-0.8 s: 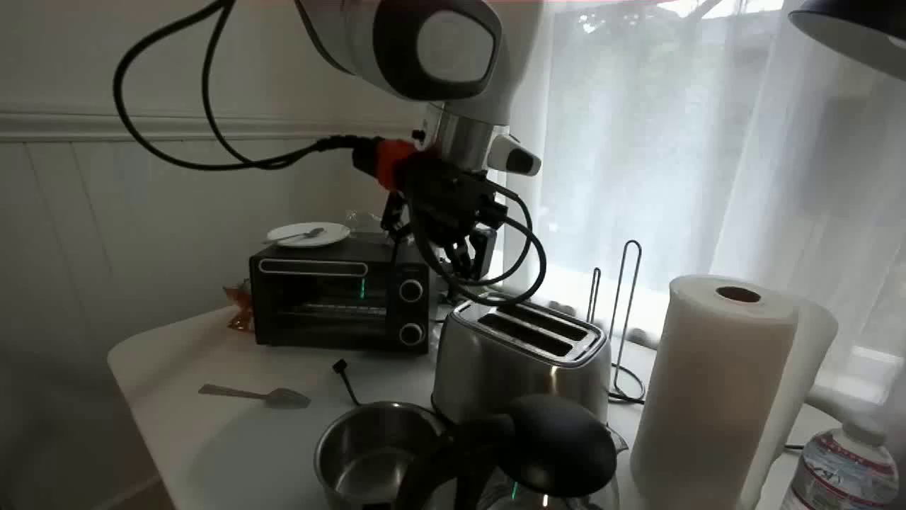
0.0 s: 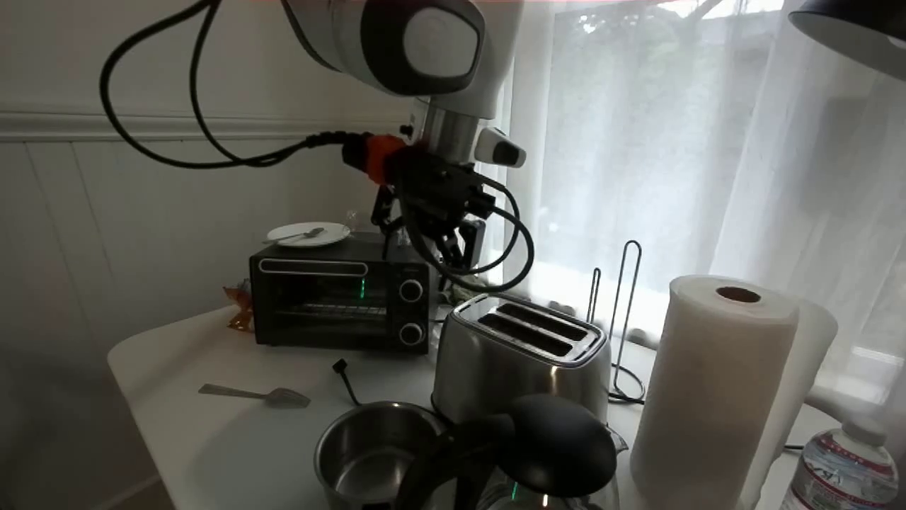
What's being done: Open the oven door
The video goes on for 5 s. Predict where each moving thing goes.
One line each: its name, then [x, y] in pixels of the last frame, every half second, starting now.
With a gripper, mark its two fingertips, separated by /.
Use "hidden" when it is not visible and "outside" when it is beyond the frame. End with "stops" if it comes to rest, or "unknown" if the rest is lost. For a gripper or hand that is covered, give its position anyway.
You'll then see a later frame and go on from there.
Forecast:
gripper: [442, 288]/[391, 261] [398, 241]/[346, 221] [348, 227]/[297, 210] [309, 216]/[259, 202] [313, 218]/[264, 203] [298, 227]/[250, 214] [310, 239]/[279, 233] [317, 246]/[310, 245] [322, 253]/[321, 253] [327, 255]/[326, 255] [329, 260]/[329, 260]

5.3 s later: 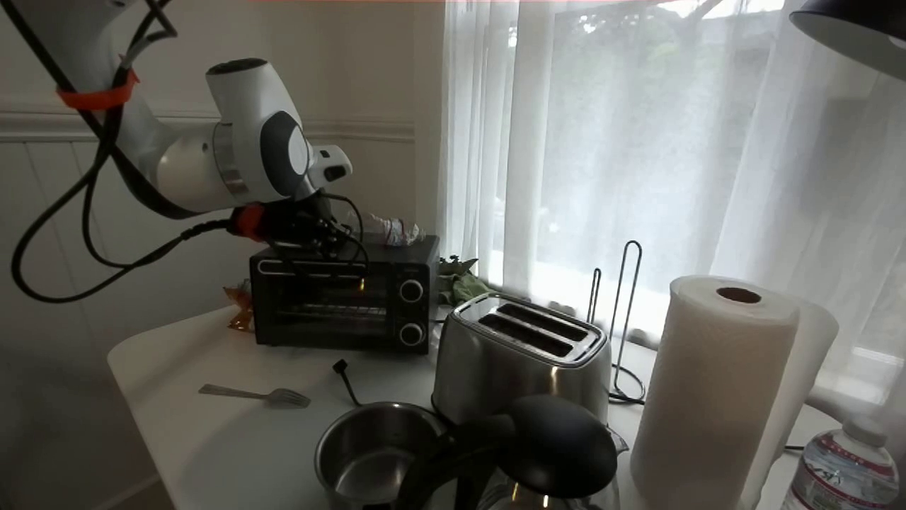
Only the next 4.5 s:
toaster oven door: [320, 303] [318, 305] [316, 309] [312, 314] [308, 321] [305, 338] [302, 355] [300, 368] stops
gripper: [331, 263]/[331, 263] [340, 274]/[340, 274] [341, 283]/[341, 283] [338, 291]/[338, 291] [334, 308]/[334, 308] [349, 351]/[349, 351] [361, 370]/[360, 370] [337, 328]/[337, 328] [314, 268]/[292, 261] [296, 198]/[244, 185]

